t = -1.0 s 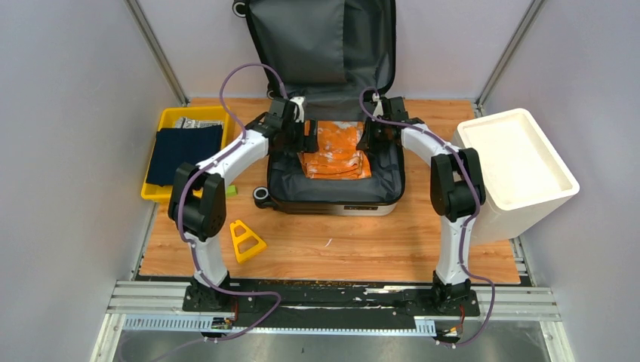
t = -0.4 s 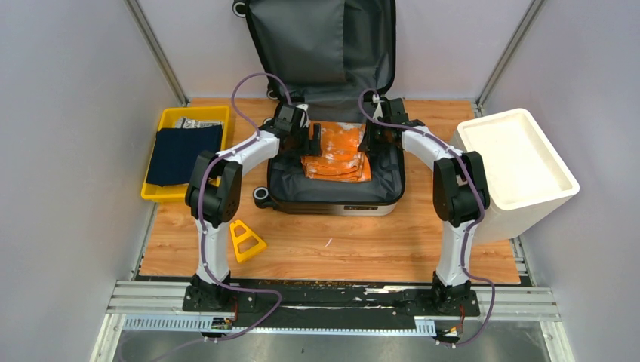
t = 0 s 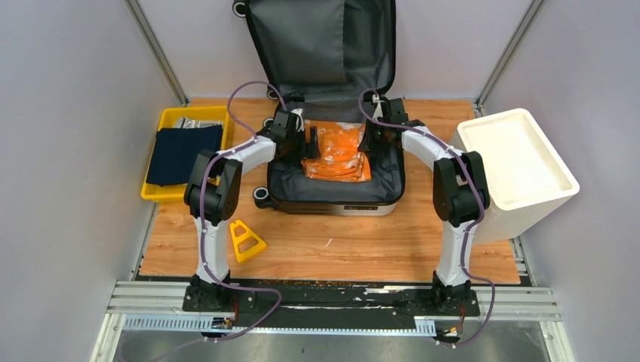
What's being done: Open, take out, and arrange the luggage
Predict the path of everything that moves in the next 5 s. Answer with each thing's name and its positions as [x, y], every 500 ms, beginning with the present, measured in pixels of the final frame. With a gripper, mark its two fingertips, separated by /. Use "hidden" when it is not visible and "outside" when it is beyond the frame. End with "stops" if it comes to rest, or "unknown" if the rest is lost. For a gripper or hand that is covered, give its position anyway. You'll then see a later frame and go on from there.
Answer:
orange and white folded cloth: [336, 151] [337, 151] [335, 151] [333, 152] [333, 152] [333, 152] [331, 152] [317, 144] [278, 131] [243, 134] [216, 144]
robot's left gripper: [297, 157]/[319, 155] [308, 155]/[319, 154] [311, 148]/[315, 148] [308, 149]/[313, 149] [308, 150]/[312, 150] [308, 150]/[312, 150] [307, 151]/[311, 151] [297, 143]/[301, 144] [264, 117]/[269, 119] [214, 129]/[220, 131] [177, 134]/[183, 135]
robot's right gripper: [361, 150]/[362, 150] [360, 150]/[362, 150] [356, 148]/[359, 148] [353, 145]/[370, 147] [348, 136]/[369, 139] [347, 145]/[362, 148] [352, 147]/[354, 148] [339, 141]/[340, 141] [305, 131]/[306, 131] [269, 139]/[272, 138] [282, 152]/[305, 142]

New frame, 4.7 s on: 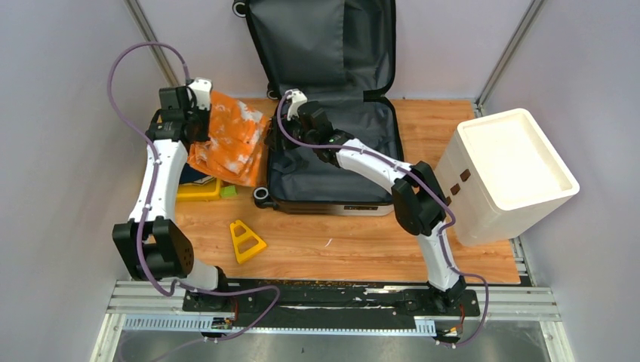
orange and white folded cloth: [229, 139] [204, 148] [196, 142] [190, 144] [183, 152] [180, 151] stops
robot's left gripper: [199, 130]/[205, 131] [172, 138]/[178, 138] [161, 129]/[166, 130] [141, 131]/[168, 134] [170, 144]/[198, 139] [189, 162]/[213, 152] [199, 128]/[228, 123] [241, 162]/[267, 166] [253, 178]/[276, 183] [242, 156]/[267, 171] [240, 166]/[264, 186]
robot's right gripper: [267, 141]/[281, 136] [296, 150]/[320, 140] [297, 149]/[321, 138] [296, 151]/[318, 140] [295, 158]/[314, 149] [306, 146]/[326, 141] [319, 140]/[341, 135] [356, 142]/[381, 142] [375, 159]/[404, 159] [400, 156]/[432, 155] [401, 170]/[432, 169]

